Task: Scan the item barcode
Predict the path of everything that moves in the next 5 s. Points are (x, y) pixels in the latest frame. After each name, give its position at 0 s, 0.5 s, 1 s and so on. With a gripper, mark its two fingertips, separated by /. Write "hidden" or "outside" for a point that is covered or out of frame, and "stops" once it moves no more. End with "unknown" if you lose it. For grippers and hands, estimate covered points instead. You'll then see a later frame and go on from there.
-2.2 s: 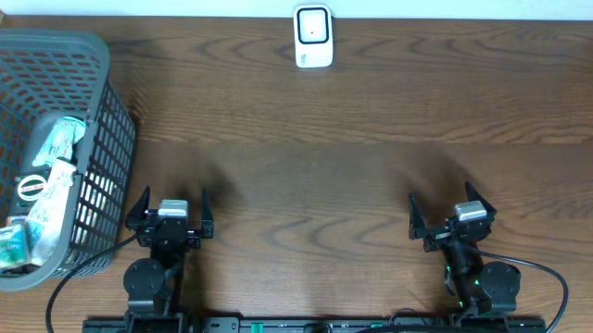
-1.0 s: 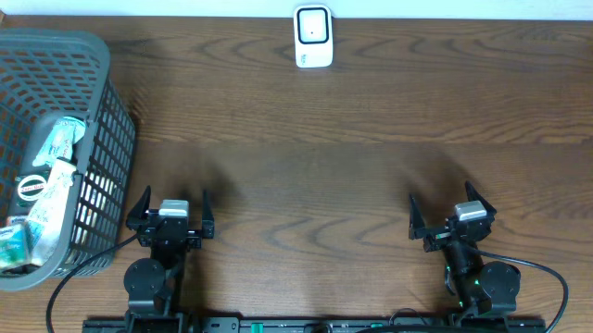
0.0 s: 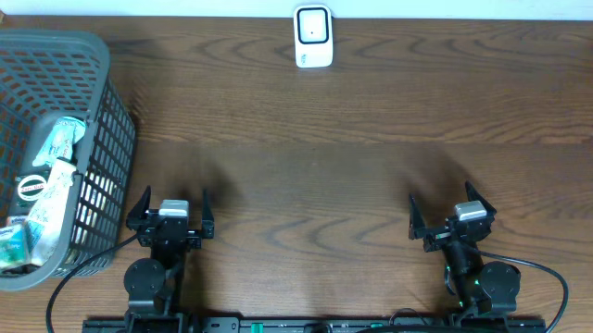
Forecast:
robot's left gripper: (151, 187)/(202, 191) (151, 187)/(202, 191) (152, 188)/(203, 191) (152, 189)/(202, 191) (149, 156)/(204, 162) (159, 110)/(214, 118) (154, 107)/(210, 113) (152, 113)/(207, 116) (33, 108)/(90, 78) outside/(9, 117) outside/(12, 152)

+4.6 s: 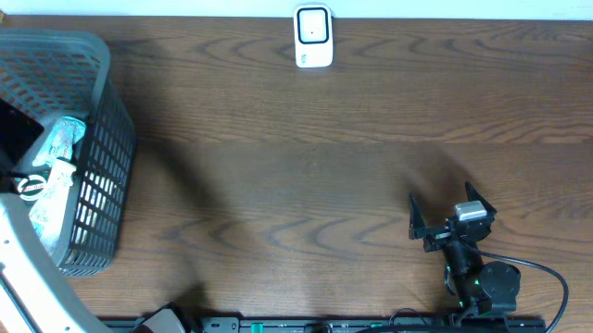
small teal tissue pack: hidden hidden hidden hidden hidden hidden hidden hidden hidden (268, 163) (277, 179)
robot's left gripper: outside/(12, 126) outside/(9, 159) outside/(20, 201) outside/(33, 221) (5, 245)/(25, 233) (10, 227)/(12, 226) outside (111, 72)/(114, 71) (218, 124)/(220, 124) (272, 157)/(273, 157) (259, 171)/(295, 165)

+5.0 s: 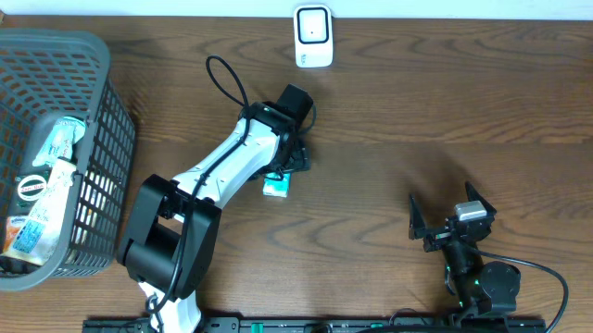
robot's left gripper: (259, 171)/(295, 165) (227, 137)/(272, 126) (71, 106)/(127, 74) outside/(13, 110) (8, 176)/(45, 136) (39, 196)/(80, 169) (29, 210)/(72, 186) (55, 207)/(68, 201) (54, 200)/(56, 199) outside/(6, 155) (19, 205)/(53, 191)

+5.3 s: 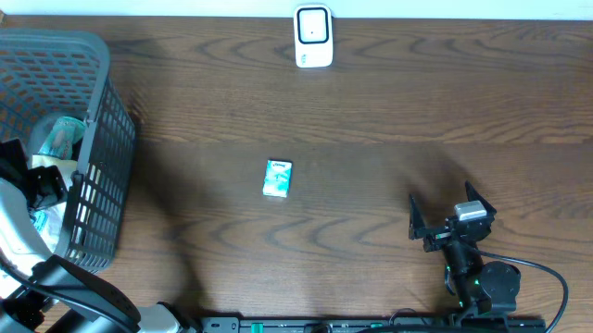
large white snack bag: (46, 203) (46, 203) (47, 204) (50, 194) (53, 179) (55, 186) (55, 191) (54, 192) (38, 168) (49, 134) (105, 92)
robot's left gripper: (9, 207)/(56, 192) (2, 221)/(49, 205) (43, 225)/(74, 212) (58, 212)/(60, 211) (24, 151)/(26, 150) (23, 197)/(53, 176) (59, 219)/(85, 199) (79, 201)/(81, 200) (50, 188)/(52, 186) outside (95, 94)/(98, 93)

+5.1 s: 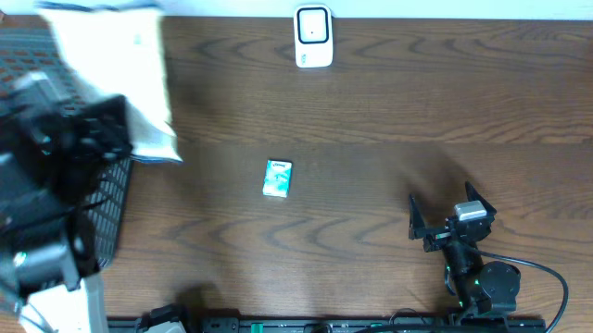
large white snack bag: (117, 83) (172, 114) (228, 145) (252, 157) stops
robot's left gripper: (133, 105)/(135, 104) (211, 146)/(213, 145) (240, 160)/(242, 160) (235, 165)/(263, 155) (186, 148)/(224, 133) (120, 135)/(168, 114) (71, 117)/(125, 88) (66, 134)/(117, 103) (74, 135)/(124, 106) (34, 119)/(83, 85) outside/(16, 66)

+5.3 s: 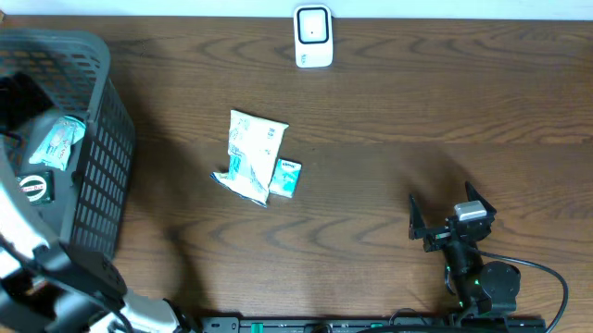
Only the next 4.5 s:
mint green wipes packet: (58, 142) (58, 142) (58, 142) (62, 142) (62, 139) (67, 122) (85, 88) (172, 99) (304, 141) (336, 179)
robot's left gripper: outside/(43, 101) (25, 137)/(72, 125) (30, 130)/(77, 127) (46, 140)/(85, 137) (60, 143)/(75, 142) (10, 107)/(28, 105) (18, 83)/(28, 76) (238, 86)/(247, 85) (305, 145)/(314, 144) (304, 159)/(347, 160)

